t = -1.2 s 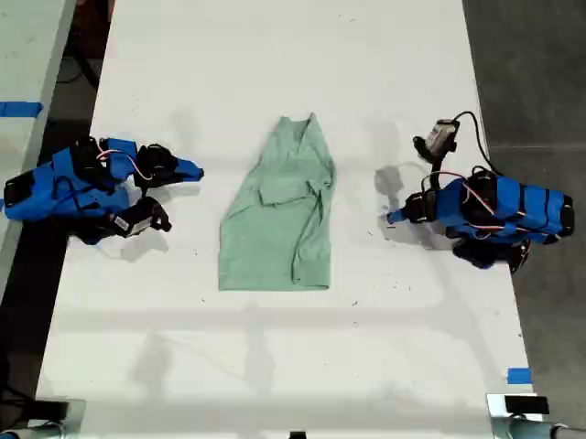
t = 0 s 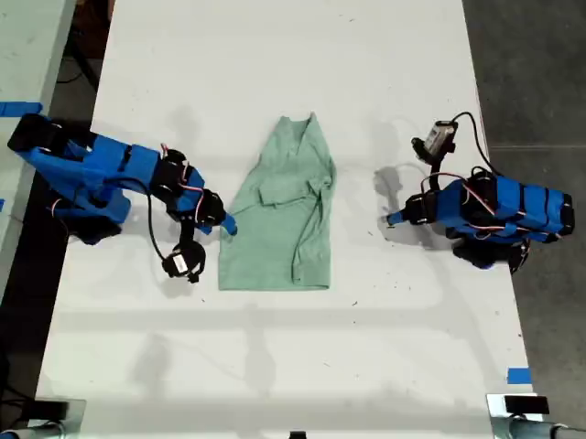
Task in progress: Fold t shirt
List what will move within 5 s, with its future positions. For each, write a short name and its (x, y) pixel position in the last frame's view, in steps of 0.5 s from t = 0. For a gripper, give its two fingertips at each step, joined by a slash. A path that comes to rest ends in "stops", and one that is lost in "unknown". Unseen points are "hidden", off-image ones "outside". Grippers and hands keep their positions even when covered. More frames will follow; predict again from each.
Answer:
robot's left gripper: (221, 232)/(234, 232) (222, 248)/(242, 249) (231, 250)/(235, 250) (244, 243)/(245, 243) (281, 241)/(281, 241) (289, 242)/(303, 245) (236, 190)/(241, 189) (207, 191)/(208, 190) (203, 187)/(204, 186) (204, 187)/(206, 185) (203, 207)/(206, 205)

